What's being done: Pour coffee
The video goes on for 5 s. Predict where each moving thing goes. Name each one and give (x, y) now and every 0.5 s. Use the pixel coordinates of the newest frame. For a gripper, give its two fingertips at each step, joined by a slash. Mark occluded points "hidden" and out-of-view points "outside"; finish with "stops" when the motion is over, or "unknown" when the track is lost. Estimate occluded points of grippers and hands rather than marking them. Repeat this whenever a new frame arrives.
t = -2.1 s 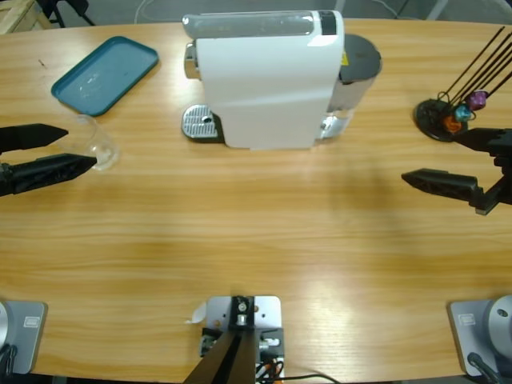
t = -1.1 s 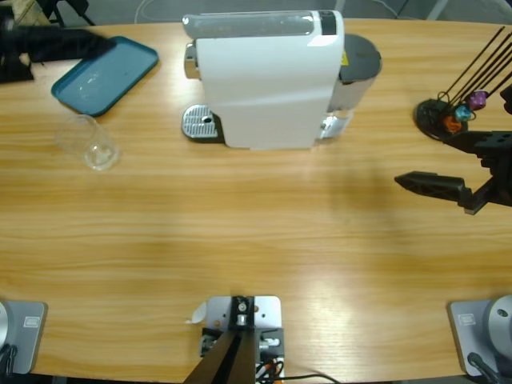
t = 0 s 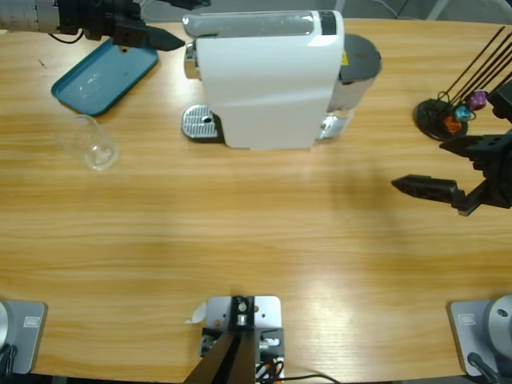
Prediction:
silver coffee machine lever: (248, 24) (249, 24) (265, 20) (304, 10) stops
purple coffee capsule: (477, 100) (477, 100) (477, 100) (477, 100) hidden (477, 100) (477, 100) (477, 100) (478, 98) (482, 92) (485, 91)
robot's left gripper: (170, 22)/outside (180, 8)/(180, 8) (178, 3)/(178, 3) outside (68, 50)/(114, 98) (51, 56)/(102, 93) (51, 58)/(102, 91) (51, 56)/(102, 88) (51, 56)/(102, 88) (51, 56)/(102, 88) (53, 63)/(103, 93)
robot's right gripper: (415, 184)/(460, 149) (415, 184)/(460, 149) (413, 185)/(459, 150) (413, 185)/(458, 150) (470, 96)/outside (486, 104)/outside (478, 108)/(508, 113) (482, 110)/(500, 113) (486, 111)/(491, 111) (491, 107)/(496, 108) (504, 80)/outside

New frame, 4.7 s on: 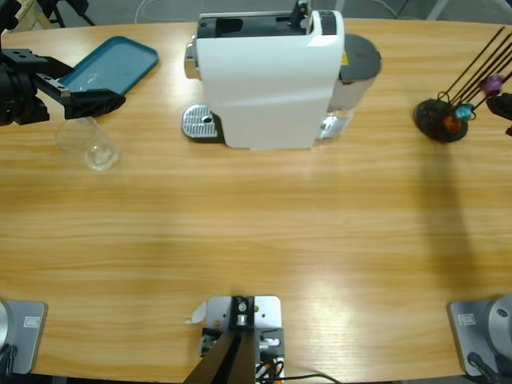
purple coffee capsule: (492, 85) (481, 96) hidden hidden hidden hidden (484, 93) (505, 69) hidden (327, 89) (295, 67)
robot's left gripper: (52, 60)/(103, 91) (53, 62)/(104, 91) (53, 61)/(104, 90) (54, 62)/(104, 90) (54, 62)/(104, 90) (54, 62)/(104, 90) (55, 65)/(105, 94) (61, 65)/(110, 91) (61, 64)/(110, 90) (41, 60)/(91, 86) outside/(44, 78)
robot's right gripper: (504, 107)/(509, 107) (496, 91)/outside (470, 104)/(505, 111) (476, 105)/(497, 109) (482, 106)/(493, 108) (481, 108)/(486, 109) (492, 106)/(492, 106) outside outside (384, 85)/(384, 85) (206, 15)/(206, 15)

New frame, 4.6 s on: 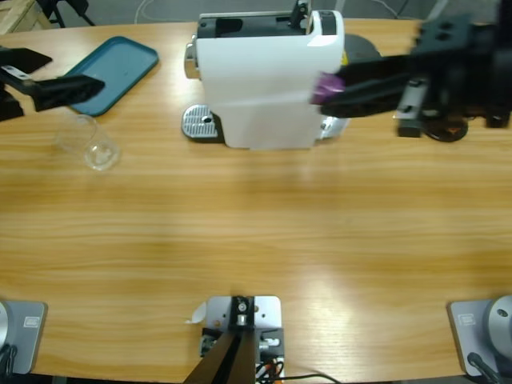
silver coffee machine lever: (304, 10) (304, 10) (304, 10) (304, 10) (304, 10) (304, 10) hidden (304, 10) (303, 10) (278, 9) (253, 11)
purple coffee capsule: (327, 89) (288, 61) (248, 33) (218, 12) (220, 18) hidden hidden hidden hidden hidden hidden
robot's left gripper: (23, 49)/(74, 75) outside/(43, 78) outside/(49, 92) outside/(44, 98) outside/(46, 102) (1, 78)/(49, 104) (1, 78)/(49, 104) (0, 78)/(49, 104) (5, 80)/(53, 106) (5, 80)/(53, 106) (1, 81)/(49, 107)
robot's right gripper: (347, 85)/(347, 85) outside outside (238, 3)/(238, 3) (229, 42)/outside outside (331, 31)/(331, 31) outside outside outside outside

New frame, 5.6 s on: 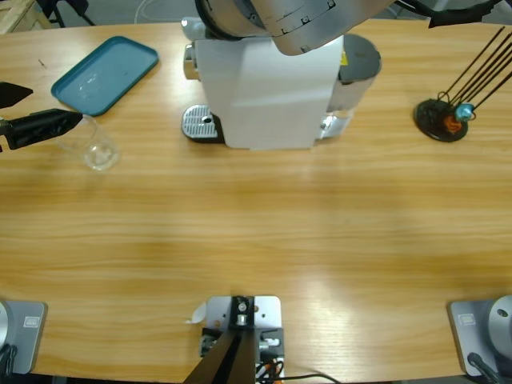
clear cup: (87, 142) (87, 142) (87, 142) (87, 142) (87, 142) (86, 143) (83, 144) (93, 132) (121, 114) (152, 105) (170, 102)
robot's left gripper: (2, 85)/(50, 111) outside/(35, 98) outside/(39, 119) (31, 145)/(78, 152) (47, 134)/(96, 140) (64, 128)/(101, 132) (88, 134)/(88, 134) (85, 107)/(85, 107) (126, 97)/(126, 97) (160, 91)/(160, 91) (176, 92)/(176, 92)
robot's right gripper: (188, 19)/(241, 25) outside (344, 107)/(411, 67) (342, 122)/(406, 84) (330, 131)/(392, 93) (326, 141)/(386, 103) (316, 131)/(376, 95) (323, 129)/(382, 84) (399, 97)/(465, 48) (411, 83)/(479, 39) (408, 75)/(476, 35)

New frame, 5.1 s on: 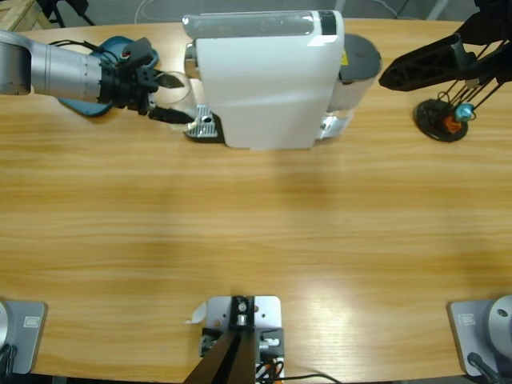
clear cup: (173, 102) (180, 105) (187, 103) (190, 105) stops
robot's left gripper: (177, 93)/(177, 93) (185, 96)/(185, 96) (191, 97)/(191, 97) (195, 98)/(195, 98) (193, 78)/(200, 120) (173, 76)/(178, 117) (115, 82)/(132, 126) (95, 97)/(125, 127) (94, 96)/(125, 127) (95, 97)/(125, 127) (98, 100)/(129, 131)
robot's right gripper: (408, 73)/(476, 33) (409, 70)/(477, 31) (408, 71)/(476, 31) (406, 71)/(474, 32) (404, 69)/(472, 30) (402, 71)/(469, 33) outside outside outside outside (346, 1)/(346, 1)

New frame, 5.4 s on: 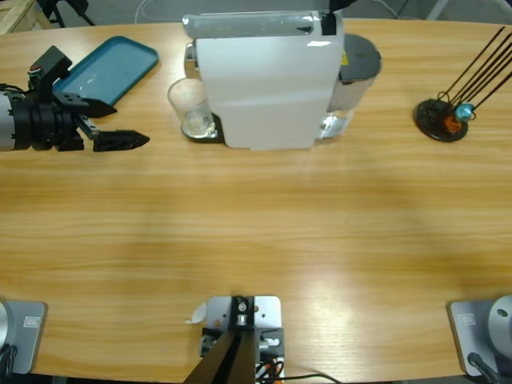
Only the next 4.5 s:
robot's right gripper: outside outside (308, 2)/outside outside outside (410, 70)/(467, 40) (394, 152)/(436, 118) (386, 146)/(426, 113) (394, 145)/(433, 111) (394, 145)/(433, 110)

